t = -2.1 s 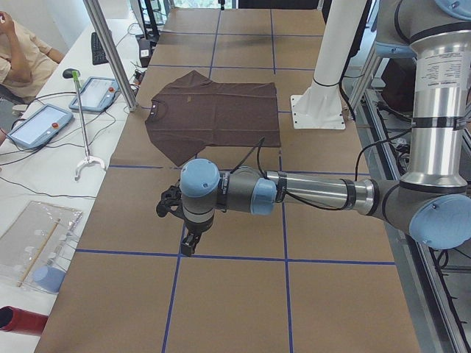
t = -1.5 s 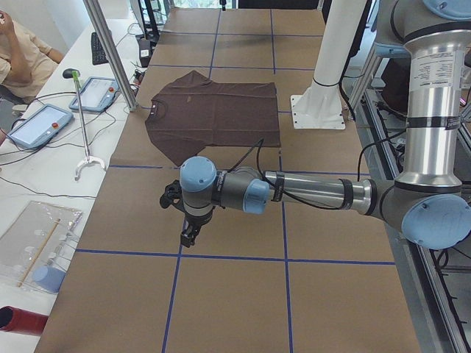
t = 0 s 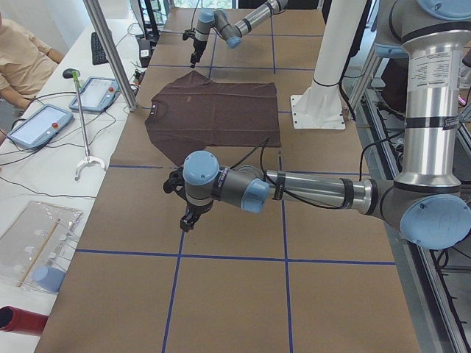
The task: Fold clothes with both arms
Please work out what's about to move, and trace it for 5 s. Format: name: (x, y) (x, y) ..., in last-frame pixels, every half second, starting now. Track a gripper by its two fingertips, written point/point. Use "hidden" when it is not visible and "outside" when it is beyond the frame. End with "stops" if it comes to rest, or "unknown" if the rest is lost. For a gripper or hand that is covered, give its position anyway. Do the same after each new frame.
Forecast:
robot's left gripper: (191, 227)/(207, 207) (191, 226)/(208, 206) (192, 226)/(209, 206) (192, 226)/(209, 206) (192, 225)/(208, 205) (191, 224)/(208, 204) (191, 222)/(208, 202) (191, 220)/(208, 200) (188, 215)/(205, 195) (178, 184)/(190, 163) (178, 153)/(184, 134)
robot's right gripper: (193, 68)/(198, 63) (194, 71)/(198, 66) (195, 72)/(198, 68) (193, 73)/(196, 69) (193, 72)/(196, 69) (193, 71)/(194, 70) (193, 71)/(193, 71) (190, 82)/(190, 82) (183, 90)/(184, 89) (185, 90)/(190, 87) (202, 71)/(207, 68)

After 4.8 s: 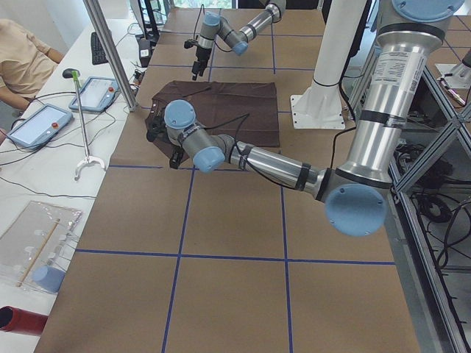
robot's left gripper: (177, 164)/(186, 143) (173, 152)/(176, 134) (173, 158)/(173, 144) (175, 162)/(174, 151) (175, 165)/(175, 154) (175, 167)/(176, 156) (175, 166)/(176, 157) (175, 167)/(176, 159) (175, 167)/(176, 160) (175, 166)/(175, 161) (176, 159)/(176, 159)
robot's right gripper: (195, 80)/(201, 77) (204, 60)/(210, 58) stops

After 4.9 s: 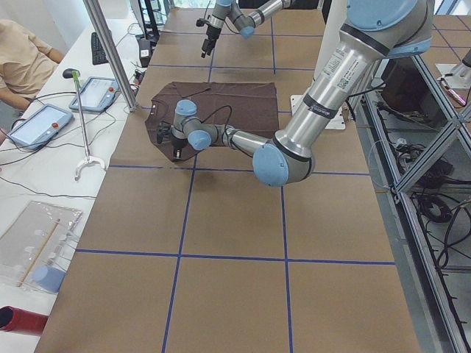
robot's left gripper: (175, 161)/(175, 160) (181, 139)/(181, 139) (181, 127)/(181, 126) (177, 125)/(177, 125) (190, 123)/(190, 114) (214, 125)/(215, 112) (222, 127)/(222, 113) stops
robot's right gripper: (203, 58)/(208, 56) (203, 55)/(208, 53) (204, 55)/(209, 53) (204, 55)/(209, 53) (216, 60)/(222, 59) (252, 73)/(258, 71) (271, 83)/(277, 78) (270, 85)/(276, 80) (267, 86)/(273, 82) (268, 87)/(272, 84) (271, 84)/(272, 84)

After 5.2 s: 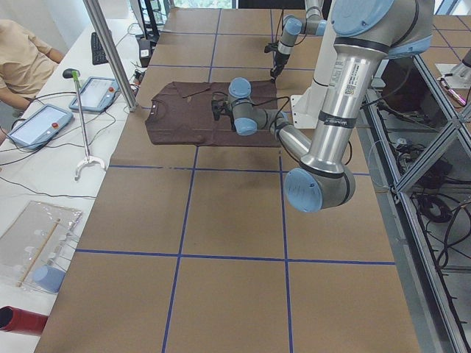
dark brown T-shirt: (213, 114) (213, 114) (213, 114) (213, 114) (213, 114) (215, 114) (220, 113) (222, 112) (213, 113) (205, 114) (200, 114)
robot's left gripper: (232, 129)/(230, 115) (260, 141)/(255, 128) (273, 146)/(267, 135) (276, 148)/(271, 138) (278, 148)/(274, 140) (277, 144)/(277, 144) (283, 137)/(283, 137) (290, 123)/(290, 123) (248, 118)/(248, 117) (204, 124)/(204, 124) (183, 133)/(183, 132)
robot's right gripper: (272, 83)/(272, 83) (272, 82)/(272, 82) (271, 82)/(271, 82) (271, 82)/(271, 82) (271, 82)/(271, 82) (271, 82)/(271, 82) (276, 80)/(276, 80) (281, 73)/(281, 73) (247, 74)/(247, 74) (214, 76)/(215, 76) (195, 77)/(195, 77)

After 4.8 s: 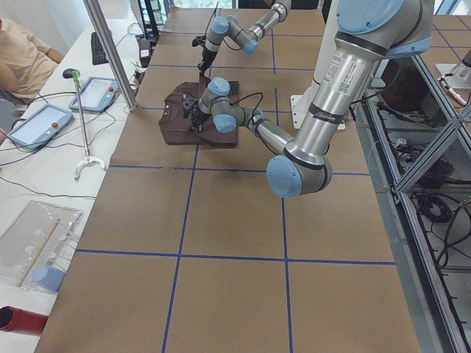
dark brown T-shirt: (201, 114) (199, 114) (197, 113) (197, 113) (197, 113) (197, 113) (197, 113) (197, 113) (197, 113) (217, 106) (240, 97)
robot's left gripper: (190, 130)/(190, 129) (178, 134)/(178, 133) (173, 134)/(173, 133) (172, 135)/(172, 133) (173, 137)/(172, 125) (174, 136)/(173, 123) (174, 133)/(174, 120) (175, 132)/(175, 119) (175, 133)/(175, 120) (176, 129)/(176, 116) (187, 117)/(186, 102)
robot's right gripper: (201, 76)/(201, 76) (191, 79)/(191, 78) (188, 78)/(188, 78) (186, 79)/(187, 78) (188, 77)/(195, 74) (214, 78)/(221, 75) (224, 82)/(230, 79) (227, 84)/(232, 81) (230, 83)/(230, 83) (240, 74)/(240, 74) (277, 64)/(277, 64)

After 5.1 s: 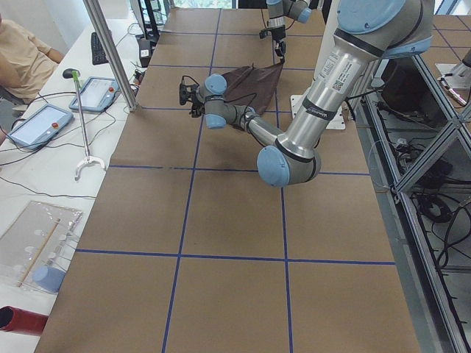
dark brown T-shirt: (244, 96) (245, 96) (247, 96) (248, 96) (248, 96) (248, 96) (245, 98) (236, 104) (227, 111) (223, 112) (220, 112)
robot's left gripper: (190, 114)/(189, 99) (212, 101)/(208, 83) (231, 118)/(224, 102) (247, 125)/(242, 114) (251, 130)/(246, 121) (248, 128)/(247, 126) (247, 129)/(246, 129) (220, 127)/(220, 126) (182, 125)/(182, 124) (173, 124)/(173, 123) (170, 122)/(170, 121)
robot's right gripper: (282, 64)/(282, 64) (281, 67)/(283, 64) (251, 59)/(257, 57) (242, 64)/(248, 62) (239, 66)/(246, 65) (238, 67)/(245, 65) (238, 68)/(245, 66) (236, 67)/(243, 66) (233, 67)/(240, 66) (225, 73)/(233, 72) (222, 85)/(230, 82)

